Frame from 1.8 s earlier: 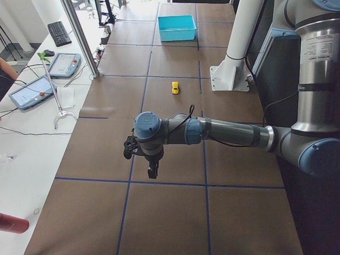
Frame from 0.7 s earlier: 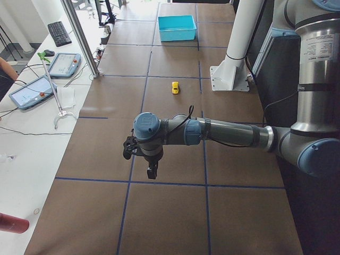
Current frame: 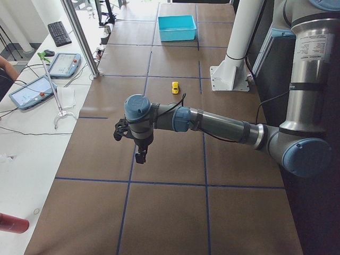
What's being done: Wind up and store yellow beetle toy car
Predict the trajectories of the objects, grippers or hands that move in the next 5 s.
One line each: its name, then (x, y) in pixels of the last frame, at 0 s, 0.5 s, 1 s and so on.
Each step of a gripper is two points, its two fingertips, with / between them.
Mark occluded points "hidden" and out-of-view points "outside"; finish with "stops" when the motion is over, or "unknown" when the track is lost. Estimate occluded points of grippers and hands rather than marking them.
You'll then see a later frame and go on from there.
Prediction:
robot's left gripper: (144, 160)/(149, 143) (134, 136)/(144, 122) (138, 102)/(150, 93) (149, 84)/(162, 78) (161, 75)/(174, 72) (167, 74)/(179, 73) (168, 79)/(180, 77) (167, 83)/(179, 82) (167, 84)/(177, 83) (167, 83)/(178, 82) (169, 83)/(180, 82)

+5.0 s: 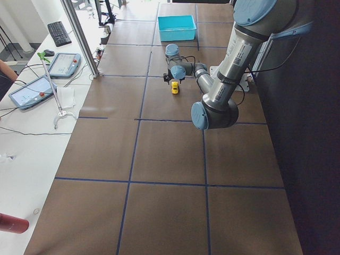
yellow beetle toy car: (175, 88) (176, 88) (177, 86) (176, 82) (177, 81) (177, 81) (177, 81) hidden hidden hidden hidden
robot's left gripper: (169, 83)/(180, 82) (172, 84)/(181, 83) (175, 84)/(180, 83) (174, 79)/(180, 79) (175, 74)/(181, 74) (176, 75)/(181, 75) (176, 78)/(181, 78) (176, 81)/(182, 81) (177, 82)/(183, 83) (177, 84)/(183, 84) (177, 86)/(183, 86)

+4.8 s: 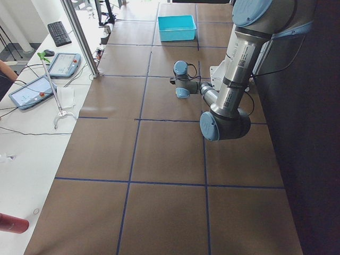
robot's left gripper: (177, 85)/(183, 85) (174, 86)/(186, 87) (174, 89)/(187, 89) (175, 90)/(187, 91) (173, 93)/(187, 93) (165, 105)/(179, 102) (153, 127)/(166, 118) (169, 161)/(174, 144) (178, 175)/(180, 155) (179, 183)/(180, 162) (178, 185)/(179, 165)
robot's right gripper: outside outside outside outside outside outside outside outside (173, 2)/outside (168, 4)/(165, 1) (165, 8)/(164, 7)

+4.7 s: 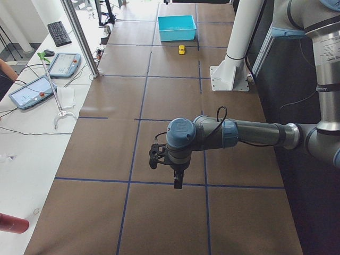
robot's left gripper: (178, 184)/(179, 164) (179, 186)/(180, 166) (179, 191)/(180, 171) (172, 189)/(174, 168) (173, 192)/(174, 171) stops
robot's right gripper: (167, 4)/(164, 3) (165, 10)/(164, 9) (165, 12)/(162, 11) (164, 12)/(161, 10) (169, 25)/(163, 23) (176, 32)/(167, 30) (184, 38)/(174, 37) (189, 41)/(178, 40) (190, 42)/(179, 42) (188, 43)/(178, 43) (187, 45)/(177, 45)

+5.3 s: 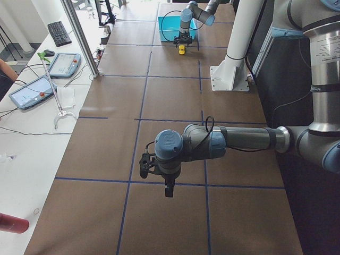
yellow beetle toy car: (182, 50) (182, 50) (181, 49) (181, 48) (180, 44) (178, 35) (176, 26) (175, 21) (175, 23) (175, 26) hidden
robot's right gripper: (187, 46)/(177, 46) (188, 46)/(178, 48) (187, 47)/(179, 48) (185, 47)/(180, 47) (182, 40)/(177, 41) (178, 28)/(173, 28) (176, 19)/(171, 19) (177, 20)/(172, 20) (177, 22)/(172, 23) (177, 26)/(173, 27) (178, 30)/(174, 31)

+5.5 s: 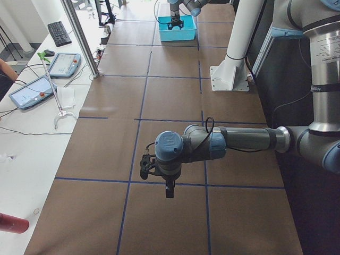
robot's right gripper: (180, 31)/(173, 32) (181, 28)/(171, 29) (178, 18)/(169, 19) (175, 3)/(166, 2) outside outside outside stops

